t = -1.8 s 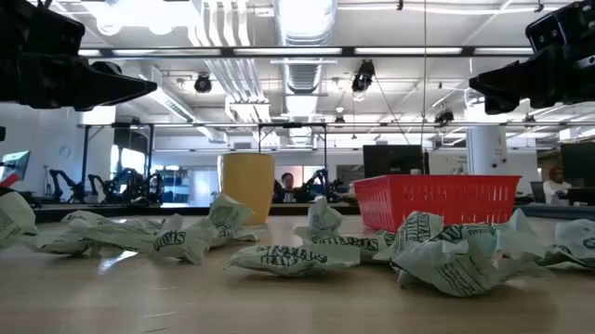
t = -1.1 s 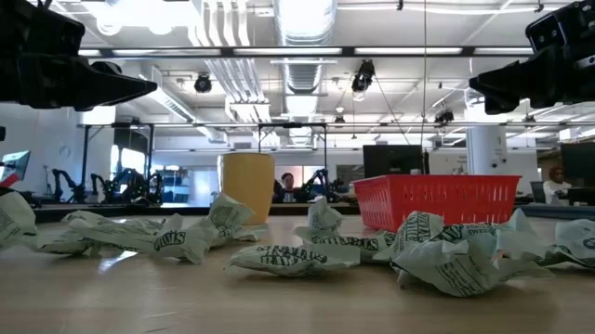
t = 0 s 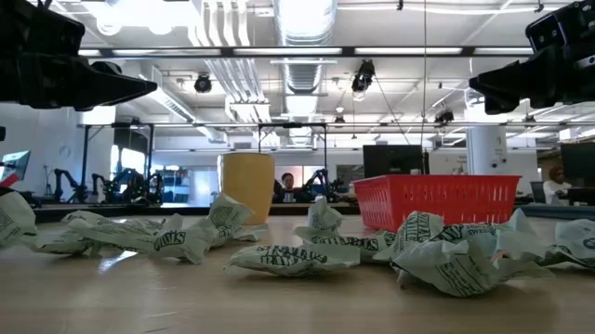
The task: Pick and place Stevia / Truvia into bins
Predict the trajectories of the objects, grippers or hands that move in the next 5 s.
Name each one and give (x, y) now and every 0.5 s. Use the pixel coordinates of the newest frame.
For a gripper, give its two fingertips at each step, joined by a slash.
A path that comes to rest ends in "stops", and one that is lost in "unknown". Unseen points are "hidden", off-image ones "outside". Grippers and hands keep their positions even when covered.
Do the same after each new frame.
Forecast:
robot's left gripper: (157, 102)/(147, 104) (157, 102)/(147, 104) (159, 82)/(150, 80) (152, 27)/(141, 15) outside (203, 21)/(195, 10) (218, 53)/(210, 45) (221, 81)/(212, 73) (221, 79)/(212, 71) (223, 83)/(214, 75) (223, 83)/(214, 76)
robot's right gripper: (476, 82)/(470, 85) (474, 62)/(468, 68) (481, 15)/(475, 22) (484, 8)/(477, 14) (484, 1)/(478, 6) outside (448, 54)/(443, 59) (492, 70)/(482, 76) outside outside outside

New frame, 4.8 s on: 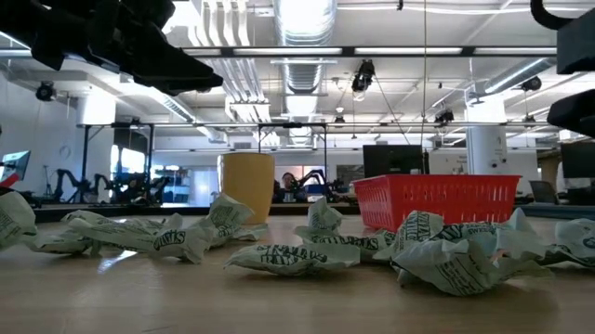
small crumpled green sweetener packet: hidden hidden hidden (472, 149) (425, 159) hidden hidden hidden hidden hidden hidden
robot's left gripper: (223, 83)/(214, 75) (223, 83)/(214, 75) (223, 83)/(214, 75) (223, 83)/(214, 76) (222, 84)/(214, 76) (208, 143)/(193, 140) (220, 204)/(205, 210) (212, 220)/(205, 224) (212, 213)/(212, 214) (215, 212)/(209, 215) (225, 232)/(219, 236)
robot's right gripper: outside outside outside (462, 142)/(462, 140) (434, 164)/(433, 161) (440, 128)/(436, 123) (465, 103)/(457, 100) (473, 100)/(465, 99) stops

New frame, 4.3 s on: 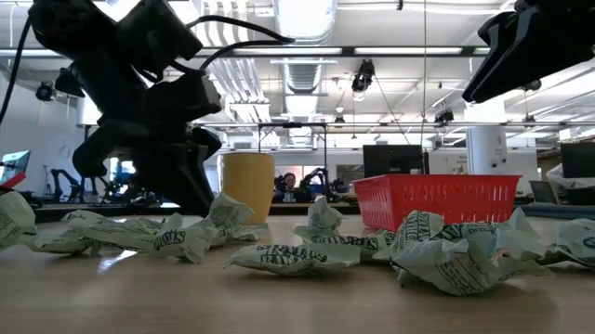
small crumpled green sweetener packet: hidden hidden hidden hidden hidden hidden (226, 188) (311, 120) (371, 126) hidden hidden
robot's left gripper: (213, 214)/(209, 215) (221, 217)/(215, 220) (223, 225)/(220, 227) (246, 194)/(246, 194) (235, 207)/(225, 212) (216, 227)/(207, 232) (228, 215)/(227, 216) (319, 106)/(319, 107) (386, 142)/(386, 143) (386, 156)/(388, 160) (312, 127)/(306, 129)
robot's right gripper: (474, 100)/(466, 99) (473, 99)/(465, 99) (471, 98)/(464, 97) (471, 99)/(465, 98) (474, 108)/(468, 107) (472, 106)/(467, 106) (471, 106)/(466, 105) (471, 105)/(466, 105) (499, 115)/(491, 116) (499, 118)/(491, 118) (534, 132)/(513, 137)

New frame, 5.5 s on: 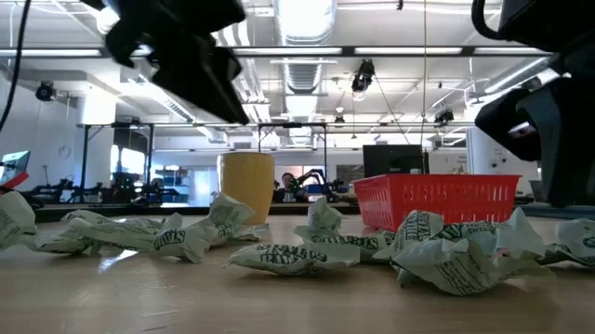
crumpled green sweetener packet: (578, 242) (578, 242) (576, 245) (568, 222) (485, 156) (428, 132) hidden hidden hidden hidden hidden
crumpled green sweetener packet: (224, 218) (224, 218) (224, 218) (224, 218) (224, 218) (224, 218) (224, 218) (224, 218) (224, 218) (225, 219) (252, 204)
robot's left gripper: (244, 122)/(233, 121) (237, 118)/(227, 117) (234, 124)/(224, 122) (233, 127)/(222, 126) (230, 133)/(220, 133) (229, 135)/(219, 135) (230, 135)/(219, 135) (225, 132)/(205, 123) (242, 192)/(219, 193) (240, 209)/(225, 212) (238, 202)/(238, 202)
robot's right gripper: outside/(558, 210) outside/(543, 224) outside/(553, 251) (576, 238)/(568, 238) (484, 136)/(483, 136) (429, 123)/(429, 123) (438, 144)/(437, 141) (442, 145)/(438, 138) (444, 143)/(440, 138) stops

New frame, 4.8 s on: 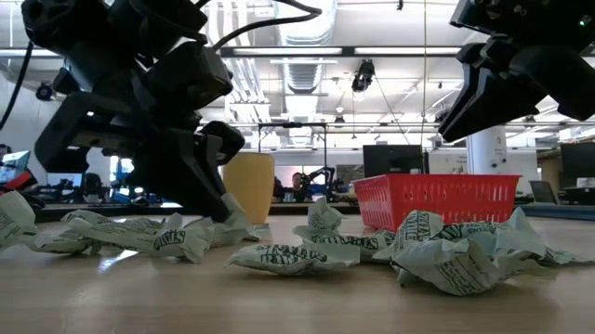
crumpled green sweetener packet: (226, 221) (291, 179) (355, 138) (399, 145) hidden hidden hidden hidden hidden hidden hidden
flattened green sweetener packet: (552, 256) (552, 256) (552, 256) (552, 256) (552, 256) (552, 256) (552, 256) (552, 256) (552, 256) (513, 207) (463, 145)
robot's left gripper: (227, 220)/(226, 220) (290, 133)/(290, 133) (363, 119)/(363, 119) (406, 144)/(406, 144) (396, 135)/(397, 140) (301, 97)/(291, 95) (241, 77)/(232, 75) (233, 87)/(224, 85) stops
robot's right gripper: (444, 138)/(441, 134) (452, 141)/(448, 138) (483, 150)/(475, 148) (493, 150)/(484, 149) (476, 129)/(467, 131) (531, 175)/(510, 178) (547, 215)/(507, 216) (552, 237)/(505, 235) (548, 271)/(517, 265) (538, 216)/(536, 216) (440, 112)/(440, 112)

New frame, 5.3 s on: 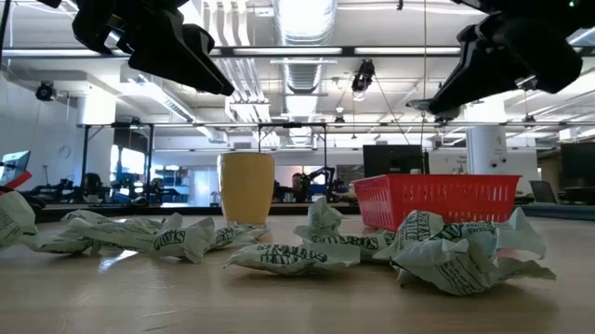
small crumpled green sweetener packet: (247, 232) (247, 232) (247, 232) (247, 232) (247, 232) (247, 231) (264, 214) (306, 172) (349, 131) hidden hidden
robot's left gripper: (231, 91)/(221, 90) (233, 93)/(223, 91) (242, 146)/(223, 150) (250, 213)/(227, 225) (257, 223)/(236, 232) (255, 235)/(241, 242) (250, 227)/(250, 227) (304, 177)/(304, 177) (356, 125)/(356, 125) (367, 109)/(367, 109) (389, 141)/(389, 141)
robot's right gripper: (431, 110)/(431, 110) (428, 147)/(426, 142) (428, 136)/(425, 130) (438, 125)/(431, 122) (437, 121)/(431, 119) (437, 121)/(432, 119) (441, 123)/(435, 122) (477, 115)/(470, 115) (510, 68)/(499, 71) (515, 53)/(504, 57) (513, 49)/(502, 54)

